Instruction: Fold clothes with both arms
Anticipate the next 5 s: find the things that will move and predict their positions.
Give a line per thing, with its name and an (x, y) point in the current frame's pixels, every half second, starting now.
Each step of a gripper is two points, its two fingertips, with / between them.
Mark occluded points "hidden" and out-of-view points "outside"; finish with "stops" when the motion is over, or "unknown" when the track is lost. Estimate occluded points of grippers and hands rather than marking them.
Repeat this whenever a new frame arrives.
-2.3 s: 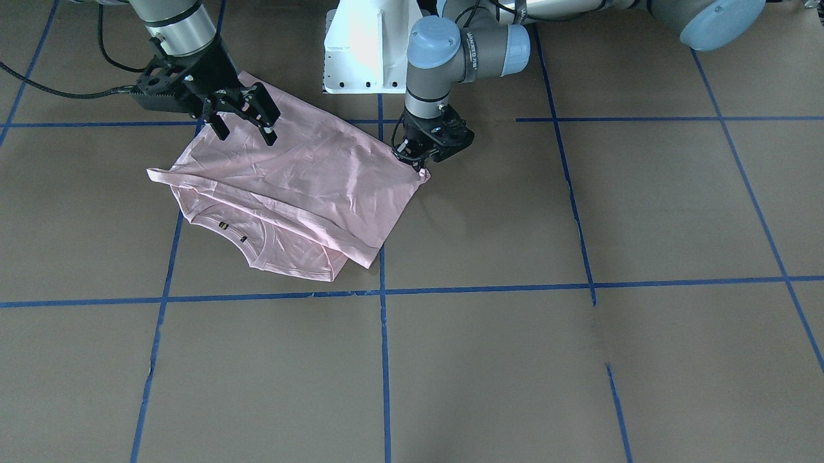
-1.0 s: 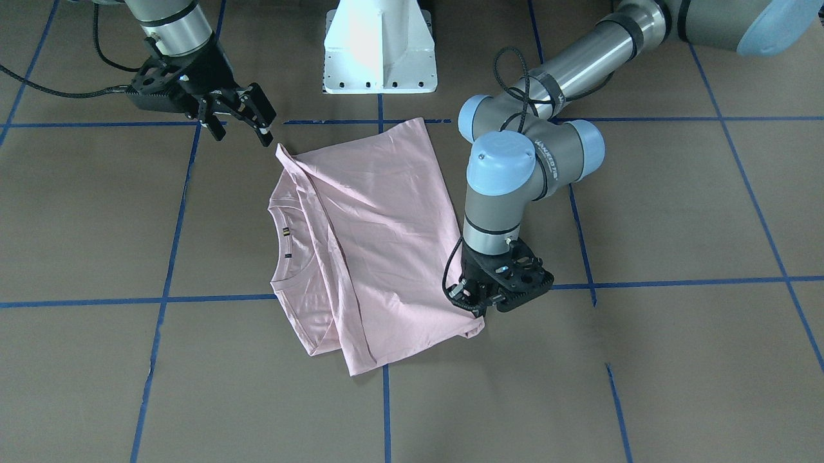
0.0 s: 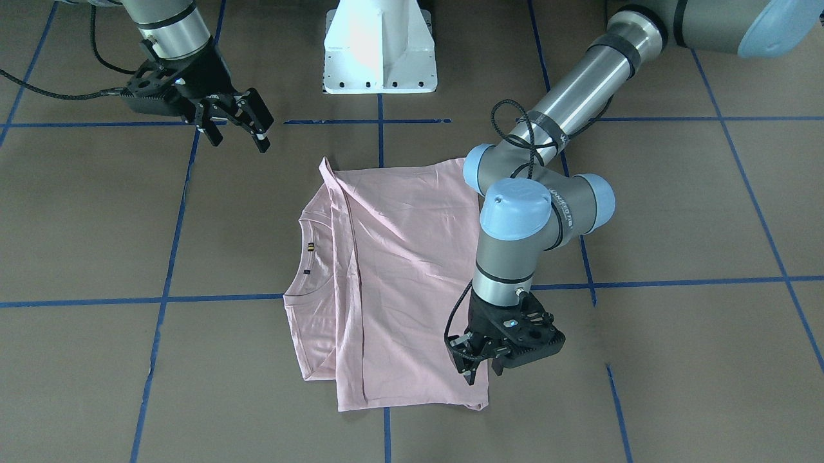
robot's left gripper: (492, 376)/(472, 382) (529, 274)/(488, 287) (508, 187)/(475, 204) (480, 154)/(452, 174) (479, 153)/(452, 173) (479, 159)/(456, 177) (467, 167)/(463, 170) (462, 157)/(462, 157) stops
robot's right gripper: (265, 149)/(221, 144) (264, 151)/(220, 146) (263, 152)/(219, 146) (263, 152)/(219, 146) (263, 153)/(220, 147) (263, 153)/(219, 148) (262, 154)/(219, 148) (275, 158)/(233, 150) (317, 173)/(280, 160) (332, 179)/(297, 164) (346, 185)/(310, 170)

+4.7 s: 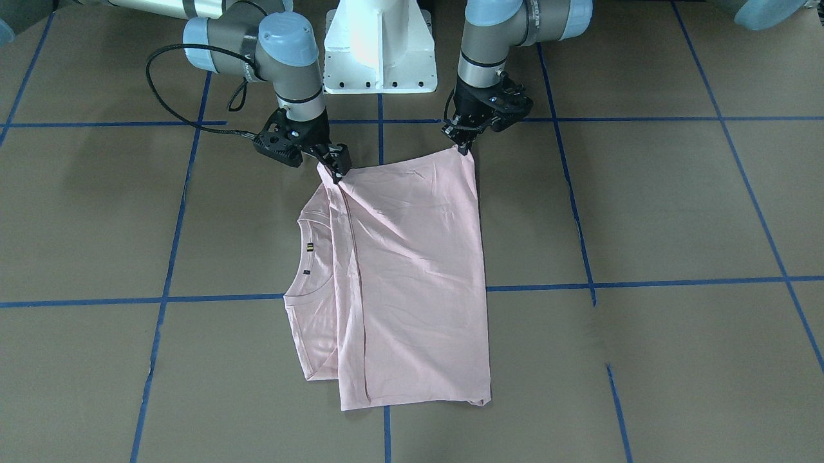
pink T-shirt: (398, 280) (398, 280) (398, 280) (396, 278) (394, 274) (394, 262) (395, 244) (397, 226) (398, 226) (398, 239) (398, 252)
robot's left gripper: (463, 155)/(463, 155) (464, 156)/(464, 156) (464, 155)/(463, 156) (464, 155)/(464, 156) (464, 155)/(463, 156) (457, 142)/(456, 142) (442, 86)/(442, 87) (449, 96)/(448, 96) (457, 175)/(456, 176) (499, 277)/(489, 283) (539, 291)/(503, 309)
robot's right gripper: (337, 181)/(301, 165) (348, 187)/(312, 172) (347, 190)/(312, 175) (338, 188)/(323, 181) (333, 184)/(331, 183) (337, 167)/(334, 166) (338, 128)/(336, 128) (340, 137)/(338, 137) (351, 207)/(348, 206) (358, 315)/(340, 306) (329, 362)/(290, 339)

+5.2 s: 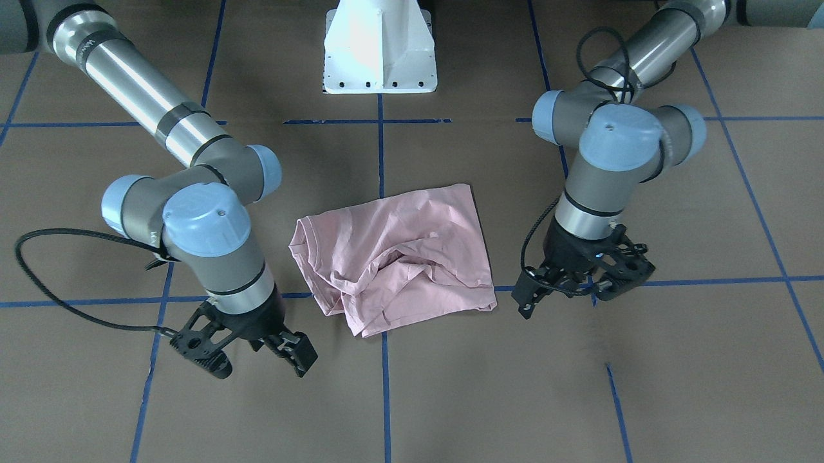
robot's left gripper: (564, 297)/(523, 315) (733, 303)/(679, 313) outside outside outside outside outside stops
robot's right gripper: (304, 370)/(263, 347) (124, 360)/(67, 347) outside outside outside outside outside stops

